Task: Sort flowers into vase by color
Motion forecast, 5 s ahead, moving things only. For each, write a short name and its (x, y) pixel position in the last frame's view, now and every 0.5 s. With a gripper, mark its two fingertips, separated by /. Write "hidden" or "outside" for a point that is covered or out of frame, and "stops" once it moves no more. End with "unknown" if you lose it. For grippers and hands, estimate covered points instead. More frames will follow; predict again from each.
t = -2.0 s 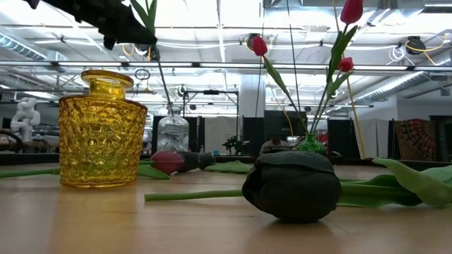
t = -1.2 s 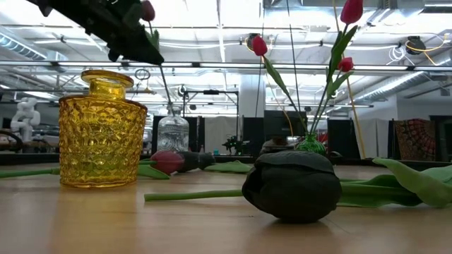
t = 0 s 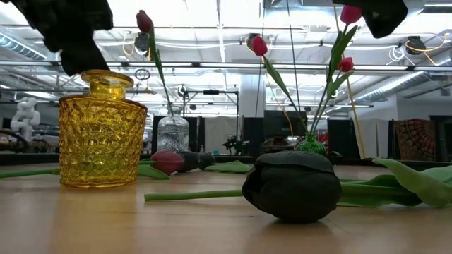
dark red tulip: (350, 188) (350, 188) (351, 188) (352, 188) (362, 183) (410, 80) (338, 7) (282, 1) (285, 1) (281, 2) hidden
robot's left gripper: (111, 83)/(110, 74) (112, 50)/(106, 35) (124, 52)/(118, 38) (125, 53)/(119, 38) (132, 40)/(126, 23) outside outside (250, 7)/outside (245, 24)/(247, 15) (245, 22)/(245, 22) (194, 11)/(194, 11)
robot's right gripper: outside outside outside outside outside outside outside outside outside outside outside/(360, 4)

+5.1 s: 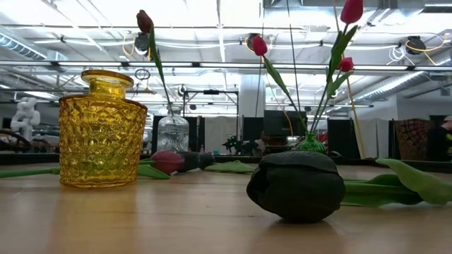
dark red tulip: hidden hidden hidden hidden hidden (215, 11) (215, 26) (210, 35) (203, 23) (200, 27) (196, 31)
green glass vase with pink tulips: (310, 150) (310, 150) (310, 150) (310, 150) (310, 150) (310, 150) (305, 150) (291, 150) stops
robot's left gripper: outside outside outside outside outside outside (111, 39)/(104, 34) stops
robot's right gripper: outside outside outside outside outside outside (214, 20)/(214, 20) (206, 34)/(206, 34) (206, 11)/(206, 12) outside (194, 22)/(194, 23)

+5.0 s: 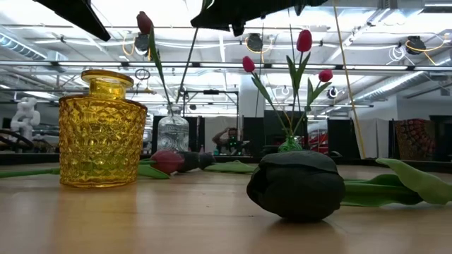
dark red tulip: (196, 31) (191, 37) (191, 47) (190, 62) (190, 68) stops
robot's left gripper: (111, 38)/(104, 33) (111, 38)/(104, 33) (111, 38)/(104, 33) (111, 38)/(104, 33) (112, 37)/(106, 31) (41, 58)/(15, 39) outside outside outside outside outside
robot's right gripper: (194, 22)/(194, 23) (187, 33)/(187, 33) (187, 39)/(189, 41) (192, 44)/(199, 50) outside/(229, 6) outside outside/(293, 3) outside/(292, 3) outside stops

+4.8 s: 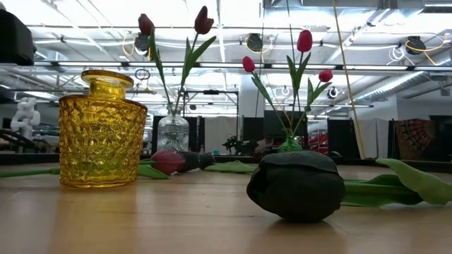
dark red tulip: (99, 167) (104, 156) (43, 52) hidden hidden hidden hidden hidden hidden (225, 11) (225, 13)
robot's left gripper: outside (7, 154)/(6, 155) (83, 35)/(83, 35) outside outside outside outside outside outside outside outside
robot's right gripper: outside outside outside outside outside outside outside outside (217, 11)/(217, 11) (219, 19)/(219, 19) (220, 21)/(220, 23)

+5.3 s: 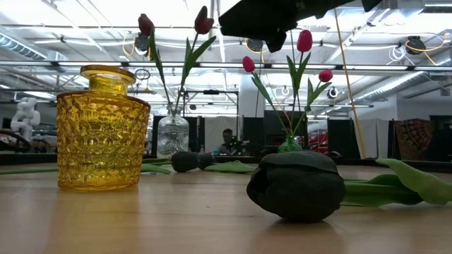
dark red tulip: hidden hidden (168, 21) (170, 28) (172, 30) (174, 32) (174, 34) (175, 38) (176, 44) (174, 52) (173, 60)
robot's left gripper: outside outside (171, 11)/(172, 11) (174, 18)/(175, 17) (177, 19)/(177, 19) (178, 20)/(178, 20) (178, 23)/(179, 22) (179, 33)/(180, 33) (181, 41)/(182, 41) (177, 48)/(183, 47) (174, 43)/(179, 42)
robot's right gripper: (221, 21)/(222, 29) (239, 32)/(240, 44) (245, 42)/(244, 53) (252, 50)/(251, 60) (284, 23)/(280, 38) (301, 20)/(293, 36) stops

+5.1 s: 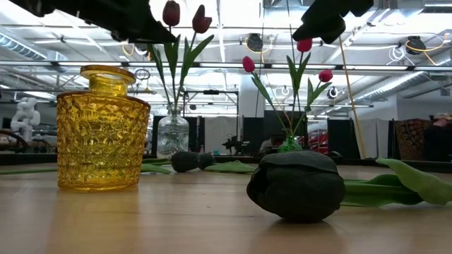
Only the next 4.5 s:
black tulip: (113, 165) (113, 165) (113, 165) (113, 165) (113, 165) (113, 165) (113, 165) (116, 166) (123, 147) (144, 86)
robot's left gripper: (170, 40)/(176, 39) (156, 28)/(159, 25) (130, 59)/(127, 51) (98, 102)/(90, 96) (86, 137)/(78, 136) (84, 155)/(76, 157) (78, 172)/(71, 176) (75, 174)/(74, 175) (88, 153)/(88, 153) (110, 104)/(110, 104)

